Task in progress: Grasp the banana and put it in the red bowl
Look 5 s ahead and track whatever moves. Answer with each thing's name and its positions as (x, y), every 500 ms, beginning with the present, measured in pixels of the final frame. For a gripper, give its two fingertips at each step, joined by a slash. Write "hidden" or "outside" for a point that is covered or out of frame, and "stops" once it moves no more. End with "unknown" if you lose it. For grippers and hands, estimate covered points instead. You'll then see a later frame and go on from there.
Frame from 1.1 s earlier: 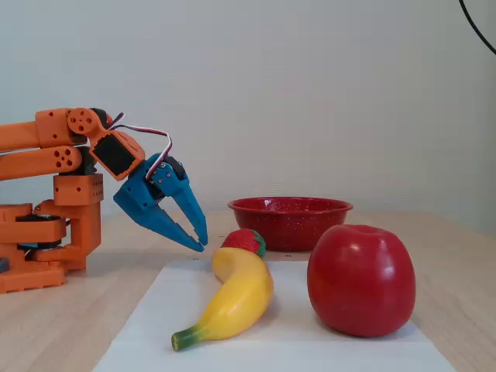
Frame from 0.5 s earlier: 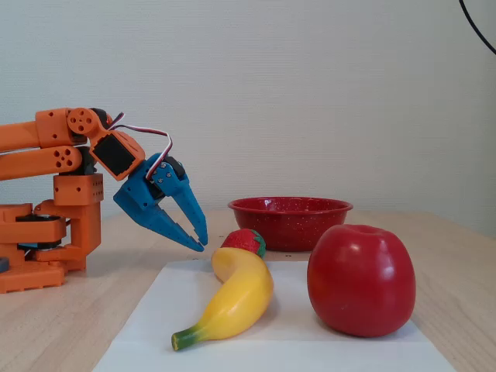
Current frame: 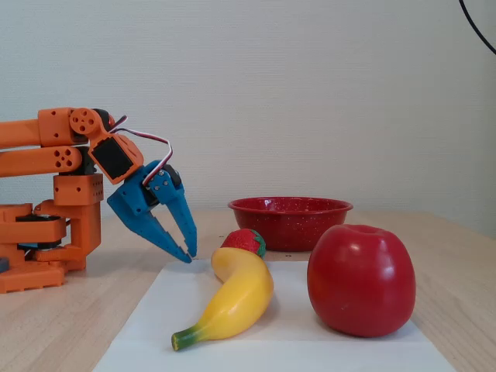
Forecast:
yellow banana: (235, 296) (235, 296) (235, 296) (235, 296) (235, 296) (235, 296) (235, 296) (235, 296) (231, 297) (216, 289) (204, 243)
blue robot gripper: (190, 262)/(195, 257) (182, 234)/(188, 229) (193, 208)/(199, 204) (191, 206)/(208, 205) (181, 223)/(260, 216) (182, 253)/(288, 237) (188, 288)/(303, 266) (199, 301)/(302, 281) (201, 300)/(276, 297) (206, 288)/(258, 292) (200, 244)/(249, 254)

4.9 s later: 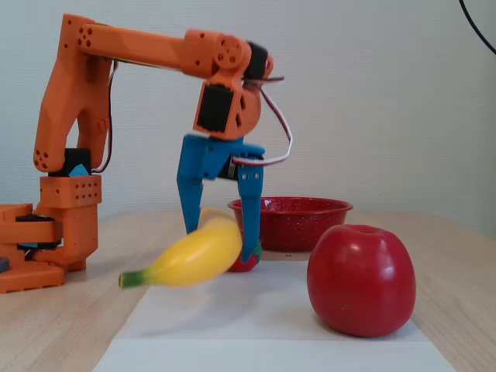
yellow banana: (198, 251) (230, 211) (250, 176) (253, 158) (254, 178) (264, 194) (281, 199) stops
blue robot gripper: (195, 251)/(244, 262) (221, 217)/(269, 223) (239, 187)/(282, 186) (246, 173)/(277, 162) (249, 192)/(275, 177) (250, 199)/(277, 183) (252, 177)/(278, 162) (259, 138)/(270, 130) (269, 131)/(273, 125) (269, 157)/(270, 149) (253, 184)/(253, 177)

